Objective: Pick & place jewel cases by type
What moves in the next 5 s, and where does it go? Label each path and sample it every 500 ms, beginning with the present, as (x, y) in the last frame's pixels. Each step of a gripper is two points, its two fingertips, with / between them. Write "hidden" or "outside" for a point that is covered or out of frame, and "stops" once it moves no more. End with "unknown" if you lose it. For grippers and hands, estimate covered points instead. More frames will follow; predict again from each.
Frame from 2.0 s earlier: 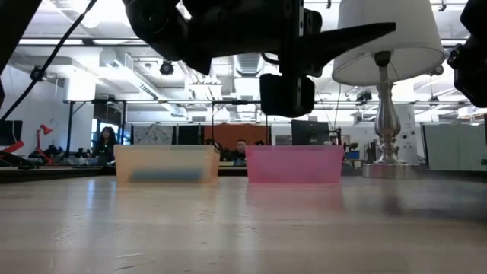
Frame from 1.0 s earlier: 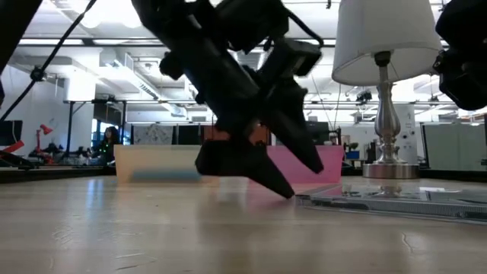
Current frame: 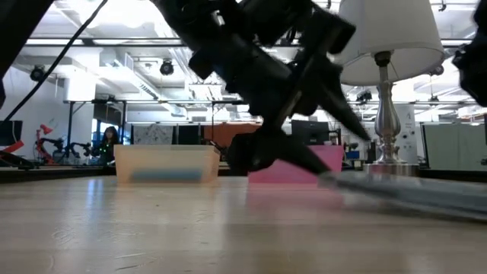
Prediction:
clear CD jewel case with black tray: (422, 196) (411, 204) (388, 202) (384, 202) (382, 202) (403, 201) (379, 201) (354, 201) (330, 201) (310, 197) (310, 197)
robot's left gripper: (345, 171)/(375, 135) (407, 42)/outside (336, 133)/(357, 105) (316, 180)/(333, 166) (289, 199)/(303, 186) (248, 187)/(261, 172) (247, 169)/(261, 149) (266, 153)/(283, 125) (214, 187)/(232, 164) (238, 146)/(255, 120) (242, 173)/(256, 157)
robot's right gripper: outside outside outside outside (401, 132)/(442, 167) (364, 102)/(397, 136) (377, 147)/(410, 171) (451, 172)/(485, 184) (356, 175)/(384, 194) (374, 140)/(403, 167) (364, 178)/(396, 202)

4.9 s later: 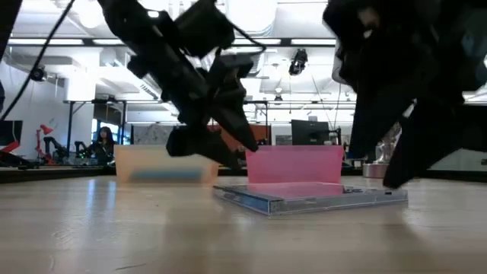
clear CD jewel case with black tray: (310, 197) (310, 197) (323, 188) (356, 146) (362, 130) (374, 124) (371, 118) (369, 119) (371, 118) stops
robot's left gripper: (243, 165)/(257, 148) (251, 190)/(267, 169) (264, 178)/(280, 148) (317, 79)/(326, 35) (336, 60)/(347, 7) (369, 52)/outside (369, 42)/outside (362, 39)/outside (367, 23)/outside (358, 97)/(358, 47) (346, 64)/(350, 9)
robot's right gripper: (363, 160)/(393, 186) (346, 197)/(382, 216) (339, 207)/(370, 221) (382, 224)/(404, 233) (372, 216)/(396, 225) (401, 204)/(429, 221) (423, 205)/(450, 222) (424, 204)/(451, 222) (426, 202)/(455, 223) (437, 208)/(471, 230) (433, 209)/(467, 231)

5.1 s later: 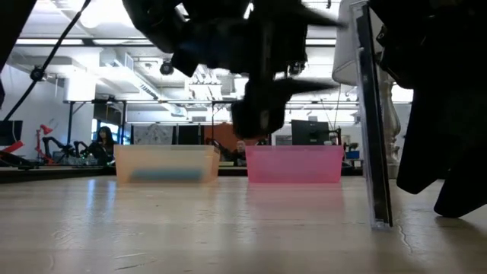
clear CD jewel case with black tray: (371, 116) (377, 114) (377, 114) (376, 114) (376, 114) (376, 114) (368, 122) (369, 135) (344, 112) (316, 101) (303, 111)
robot's left gripper: (340, 78)/(347, 24) (339, 86)/(352, 39) (316, 98)/(336, 57) (305, 91)/(330, 54) (333, 73)/(361, 33) (333, 54)/(368, 5) (346, 92)/(391, 47) (326, 108)/(356, 80) (319, 100)/(320, 100) (281, 43)/(281, 43) (263, 71)/(263, 71)
robot's right gripper: (432, 209)/(467, 230) (425, 207)/(456, 226) (423, 206)/(454, 225) (421, 204)/(453, 225) (433, 206)/(462, 226) (437, 207)/(465, 227) (437, 207)/(465, 227) (443, 202)/(469, 223) outside outside (361, 105)/(397, 136)

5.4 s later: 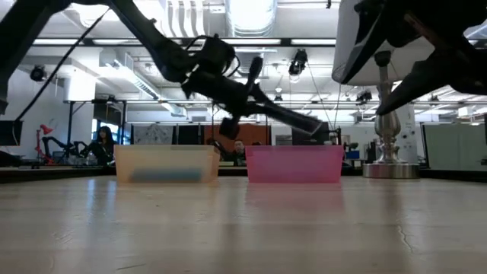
clear CD jewel case with black tray: (293, 119) (291, 146) (268, 168) (259, 177) stops
clear CD jewel case with dark spine: hidden hidden hidden hidden hidden hidden hidden hidden (415, 180) (337, 179) (264, 177)
blue Blu-ray case: hidden hidden hidden hidden hidden hidden hidden hidden (399, 195) (325, 191) (252, 187)
pink plastic bin: (294, 164) (294, 164) (271, 164) (261, 164) stops
orange plastic bin: (167, 164) (167, 164) (153, 164) (148, 164) stops
robot's left gripper: (280, 110)/(280, 110) (281, 128)/(284, 123) (249, 145)/(261, 132) (271, 16)/outside (250, 23)/outside (287, 17)/outside (303, 2)/outside (303, 12)/outside (300, 23)/outside (266, 71)/(280, 42) (190, 107)/(205, 89)
robot's right gripper: (344, 88)/(377, 115) (345, 89)/(377, 116) (343, 81)/(375, 109) (413, 95)/(434, 111) outside outside outside outside outside outside (351, 153)/(377, 179)

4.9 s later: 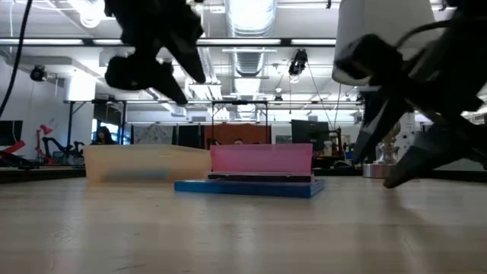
clear CD jewel case with dark spine: (260, 177) (277, 177) (293, 177) (304, 171) (320, 146) (347, 110) (346, 84) (274, 94) (267, 149) (265, 172) (265, 173)
blue Blu-ray case: (250, 187) (263, 186) (277, 186) (286, 184) (288, 191) stops
robot's left gripper: (188, 100)/(203, 81) (197, 151)/(211, 136) (250, 181)/(268, 168) (256, 173)/(275, 155) (268, 165)/(287, 147) (288, 141)/(307, 119) (245, 105)/(261, 83) (186, 40)/(197, 17) (173, 59)/(182, 38) (177, 56)/(185, 34) (178, 110)/(189, 80)
robot's right gripper: (366, 168)/(396, 188) (321, 165)/(344, 192) (306, 174)/(330, 198) (328, 172)/(348, 193) (351, 151)/(358, 161) (318, 109)/(330, 128) (327, 103)/(327, 103) (269, 97)/(269, 98) (259, 122)/(269, 135) (240, 103)/(268, 129) (346, 130)/(386, 148)

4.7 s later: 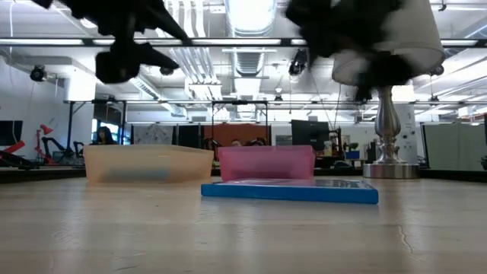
blue Blu-ray case: (289, 190) (289, 190) (293, 193) (305, 197) (347, 203) (389, 209) (395, 205) (347, 185) (299, 165) (303, 194) (296, 192)
robot's left gripper: (179, 59)/(186, 35) (168, 150)/(182, 116) (228, 206)/(250, 181) (247, 222)/(269, 199) (223, 219)/(243, 195) (206, 210)/(225, 188) (296, 143)/(317, 104) (288, 261)/(315, 236) (238, 270)/(258, 250) (247, 261)/(268, 238) (271, 202)/(291, 176)
robot's right gripper: (290, 92)/(327, 115) (330, 151)/(358, 158) (321, 181)/(345, 197) (347, 156)/(371, 188) outside (316, 26)/(337, 58) outside (460, 235)/outside (321, 97)/(358, 134) (297, 131)/(331, 159) (341, 185)/(374, 200)

